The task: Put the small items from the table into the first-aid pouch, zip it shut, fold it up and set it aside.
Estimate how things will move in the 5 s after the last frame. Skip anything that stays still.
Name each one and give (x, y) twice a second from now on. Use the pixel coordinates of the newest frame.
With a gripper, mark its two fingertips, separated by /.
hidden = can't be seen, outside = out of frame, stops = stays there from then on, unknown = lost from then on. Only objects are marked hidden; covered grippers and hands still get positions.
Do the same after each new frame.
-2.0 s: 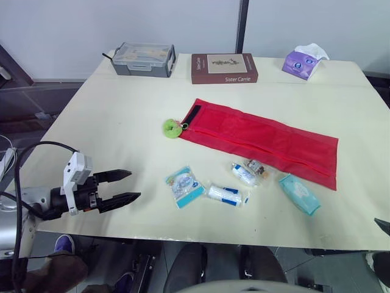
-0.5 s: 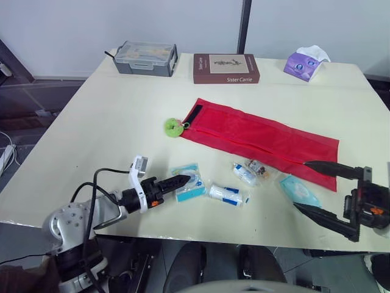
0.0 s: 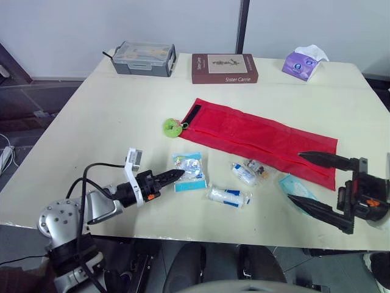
clear packet with blue trim: (189, 172) (196, 152) (210, 143) (225, 134) (261, 142) (310, 161) (360, 180) (351, 161) (315, 155) (274, 155) (233, 157)
left gripper: (185, 171)/(184, 173) (191, 152)/(190, 154) (205, 143)/(204, 145) (220, 134)/(219, 136) (221, 129)/(221, 132) (212, 127)/(214, 132) (203, 125)/(208, 132) (210, 126)/(210, 128) (207, 131)/(207, 134) (202, 147)/(201, 149) (205, 151)/(205, 153)
right gripper: (297, 154)/(287, 195) (270, 137)/(256, 172) (255, 135)/(246, 157) (239, 133)/(237, 141) (263, 144)/(263, 146) (314, 163)/(314, 166) (364, 183)/(365, 185) (354, 164)/(355, 167) (322, 160)/(324, 162) (280, 159)/(281, 161) (234, 158)/(235, 161)

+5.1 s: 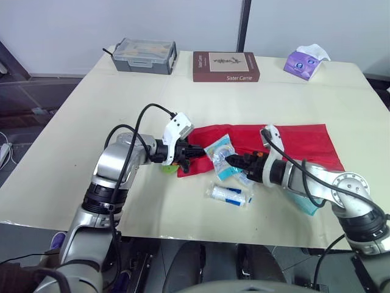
red first-aid pouch: (258, 148) (255, 147) (253, 145) (251, 143) (249, 141) (246, 138) (243, 136) (238, 134) (223, 136) stops
clear packet with blue trim: (224, 157) (218, 157) (211, 157) (205, 157) (201, 156) (198, 151) (194, 145) (193, 143) (177, 138) (171, 137) (171, 137)
left gripper: (207, 151)/(206, 153) (207, 153)/(206, 155) (207, 155)/(206, 157) (206, 156)/(205, 158) (200, 154)/(200, 156) (199, 152)/(199, 154) (199, 151)/(199, 153) (194, 151)/(193, 153) (174, 145)/(176, 148) (180, 136)/(186, 147) (201, 131)/(210, 149)
right gripper: (225, 158)/(226, 161) (219, 156)/(220, 159) (212, 154)/(213, 157) (208, 153)/(209, 156) (214, 155)/(213, 158) (207, 152)/(206, 155) (197, 148)/(197, 151) (201, 146)/(197, 154) (298, 139)/(288, 163) (339, 140)/(327, 172) (344, 146)/(330, 180)

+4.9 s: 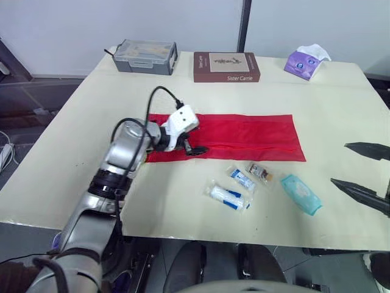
red first-aid pouch: (222, 138) (221, 132) (224, 136) (210, 143) (215, 136) (214, 136) (216, 136) (217, 137) stops
clear packet with blue trim: (171, 137) (171, 134) (172, 139) (155, 145) (161, 140) (160, 139) (161, 140) (162, 142) (163, 143) (167, 144) (167, 145)
large wrapped bandage roll: (227, 197) (227, 197) (227, 197) (227, 197) (227, 197) (227, 197) (227, 197) (224, 181) (220, 156) (221, 150) (218, 143)
left gripper: (199, 129)/(209, 150) (211, 141)/(213, 145) (211, 140)/(211, 142) (199, 143)/(199, 145) (204, 137)/(203, 139) (203, 138)/(202, 140) (205, 141)/(204, 142) (206, 141)/(206, 143) (208, 141)/(208, 143) (212, 141)/(211, 143) (212, 142)/(212, 144)
right gripper: (344, 145)/(330, 179) (343, 150)/(327, 183) (343, 148)/(326, 181) (335, 151)/(320, 186) (351, 159)/(338, 195) (274, 175)/(264, 212) (246, 183)/(236, 212) (229, 177)/(223, 193) (221, 162)/(219, 165) (224, 154)/(220, 159) (228, 148)/(220, 157)

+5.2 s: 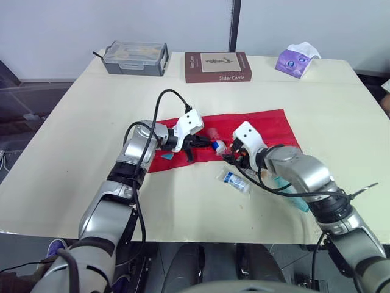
clear packet with blue trim: (167, 146) (167, 143) (162, 143) (161, 143) (160, 142) (165, 144) (167, 145) (168, 146) (169, 149) (170, 153) (170, 153)
large wrapped bandage roll: (216, 141) (210, 130) (208, 132) (207, 132) (207, 132) (212, 134) (214, 135) stops
small wrapped bandage roll: (236, 182) (238, 182) (240, 182) (241, 182) (242, 182) (242, 182) (239, 174) (234, 161) (232, 154) (229, 151) (233, 147)
left gripper: (213, 142)/(212, 144) (213, 139)/(212, 141) (208, 143)/(207, 145) (206, 143)/(205, 145) (205, 142)/(204, 144) (210, 143)/(210, 145) (213, 144)/(213, 146) (215, 144)/(214, 146) (217, 146)/(216, 147) stops
right gripper: (230, 146)/(221, 156) (211, 136)/(210, 140) (263, 135)/(253, 158) (315, 147)/(301, 178) (366, 161)/(350, 198) (284, 172)/(269, 198) (247, 172)/(236, 188) (239, 165)/(235, 171) (234, 159)/(233, 161) (229, 156)/(228, 158) (231, 150)/(230, 152)

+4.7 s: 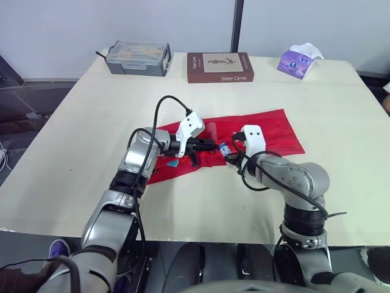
red first-aid pouch: (222, 143) (222, 143) (219, 144) (217, 143) (218, 141) (218, 139) (208, 140) (206, 142) (205, 144) stops
clear packet with blue trim: (170, 153) (170, 153) (169, 156) (168, 157) (169, 154) (165, 152) (155, 149) (152, 146) (150, 144) stops
large wrapped bandage roll: (213, 136) (215, 136) (211, 137) (211, 136) (211, 134) (209, 134) (201, 134) (198, 135) (198, 136) (199, 137) (201, 138)
small wrapped bandage roll: (226, 151) (237, 145) (221, 136) (222, 138) (221, 130) (220, 129) (212, 129) (210, 132) (209, 134) (211, 135) (213, 135)
small corked bottle in clear bag: hidden (254, 171) (254, 171) (254, 171) (254, 171) (256, 172) (254, 171) (258, 173) (260, 174) stops
left gripper: (218, 145)/(218, 147) (219, 146)/(219, 148) (218, 146)/(217, 148) (218, 146)/(217, 148) (219, 143)/(218, 145) (213, 145)/(213, 146) (203, 145)/(202, 147) (198, 140)/(197, 146) (197, 138)/(196, 145) (202, 141)/(201, 146) (207, 144)/(207, 147)
right gripper: (225, 156)/(224, 159) (235, 145)/(234, 148) (219, 138)/(218, 140) (227, 151)/(224, 154) (222, 140)/(222, 143) (242, 145)/(235, 153) (353, 173)/(336, 204) (348, 168)/(331, 202) (342, 163)/(325, 199) (335, 157)/(318, 195) (329, 151)/(311, 191)

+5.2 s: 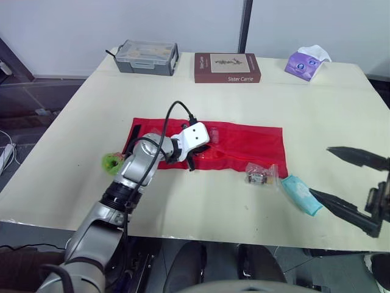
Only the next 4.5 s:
red first-aid pouch: (204, 146) (197, 143) (204, 142) (207, 142) (212, 143) (216, 145) (216, 147) (212, 148) stops
clear packet with blue trim: (152, 142) (145, 141) (151, 140) (153, 140) (157, 142) (161, 149) (161, 160) (161, 166) (162, 167) (165, 168)
large wrapped bandage roll: (202, 139) (194, 136) (200, 136) (204, 136) (209, 136) (213, 138) (211, 141) (208, 141) stops
small wrapped bandage roll: (214, 136) (206, 132) (213, 132) (216, 132) (221, 132) (225, 133) (222, 133) (219, 133) stops
small corked bottle in clear bag: (261, 176) (260, 175) (262, 176) (261, 175) (241, 162) (233, 154) (236, 154) (230, 152) stops
left gripper: (209, 145)/(210, 147) (201, 142)/(201, 143) (208, 141)/(207, 143) (213, 140)/(213, 142) (220, 139)/(219, 140) (226, 141)/(225, 142) (227, 145)/(227, 147) (225, 146)/(224, 148) stops
right gripper: (326, 149)/(308, 189) (372, 171)/(350, 205) (282, 159)/(269, 187) (261, 173)/(257, 179) (237, 163)/(234, 167) (227, 154)/(226, 157) (230, 149)/(229, 152) (224, 147)/(224, 150) (228, 151)/(227, 154) (237, 159)/(233, 162)

